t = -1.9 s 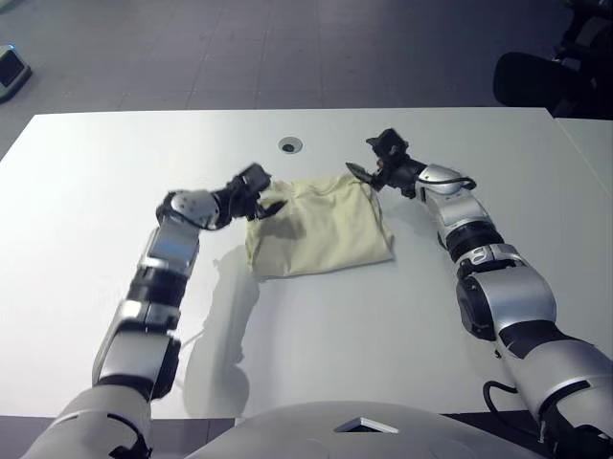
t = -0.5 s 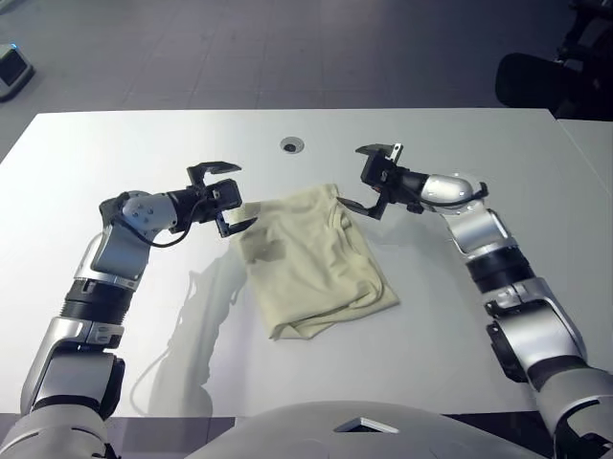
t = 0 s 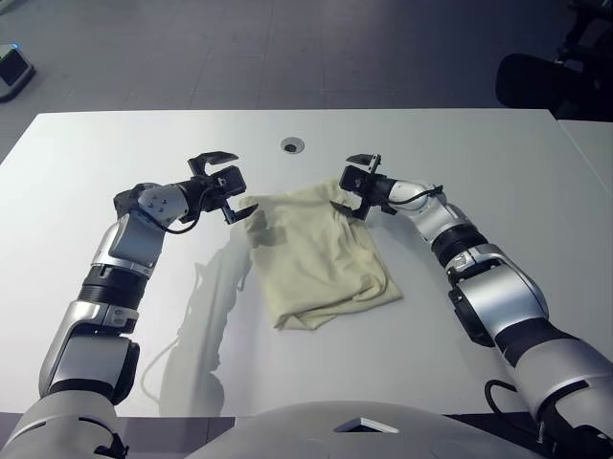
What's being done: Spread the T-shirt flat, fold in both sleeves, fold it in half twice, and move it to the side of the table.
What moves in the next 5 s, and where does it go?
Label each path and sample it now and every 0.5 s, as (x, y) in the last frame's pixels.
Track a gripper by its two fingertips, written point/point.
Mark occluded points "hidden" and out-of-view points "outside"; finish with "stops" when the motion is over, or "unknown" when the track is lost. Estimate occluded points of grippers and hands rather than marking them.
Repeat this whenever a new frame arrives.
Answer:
pale yellow T-shirt: (316, 257) (328, 243) (328, 243) (328, 243) (328, 243) (326, 245) (324, 248) (324, 262) (324, 269) (324, 266) (323, 247)
left gripper: (259, 204)/(239, 158) (277, 199)/(256, 147) (279, 306)/(272, 252) (283, 330)/(288, 284) (289, 305)/(292, 284) (294, 304)/(296, 296) (292, 309)/(295, 303) (284, 323)/(286, 318) (274, 311)/(275, 304) (265, 277)/(264, 266) (267, 237)/(265, 228)
right gripper: (329, 201)/(346, 160) (351, 174)/(378, 133) (398, 214)/(439, 172) (414, 240)/(448, 186) (411, 295)/(412, 240) (398, 304)/(385, 260) (386, 295)/(375, 267) (383, 313)/(377, 300) (376, 302)/(374, 295) (367, 265)/(369, 257) (364, 235)/(367, 228)

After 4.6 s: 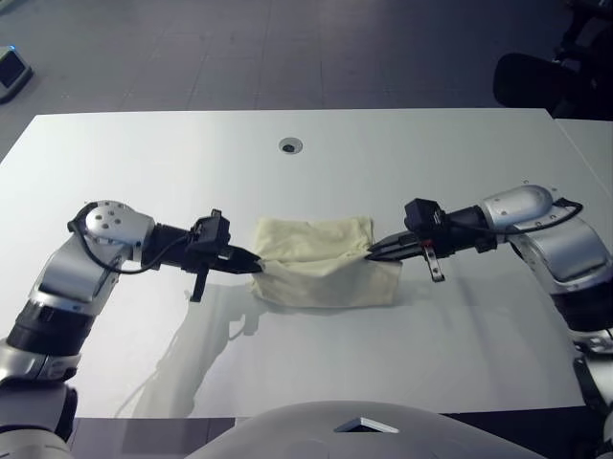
pale yellow T-shirt: (324, 265) (323, 243) (323, 220) (322, 212) (321, 211) (317, 205) (317, 205) (319, 209) (315, 213) (312, 215) (310, 215)
left gripper: (263, 270)/(262, 258) (268, 229)/(266, 220) (272, 188)/(270, 182) (284, 172)/(283, 166) (292, 171)/(292, 166) (270, 165)/(265, 161) (288, 153)/(267, 143) (325, 203)/(303, 172) (321, 170)/(289, 154) (293, 121)/(257, 118) (261, 73)/(221, 80)
right gripper: (365, 257)/(368, 250) (363, 229)/(367, 222) (362, 201)/(366, 195) (361, 194)/(365, 188) (359, 195)/(363, 191) (353, 177)/(359, 170) (347, 170)/(360, 152) (324, 212)/(346, 184) (322, 223)/(345, 190) (312, 226)/(334, 195) (301, 229)/(320, 199)

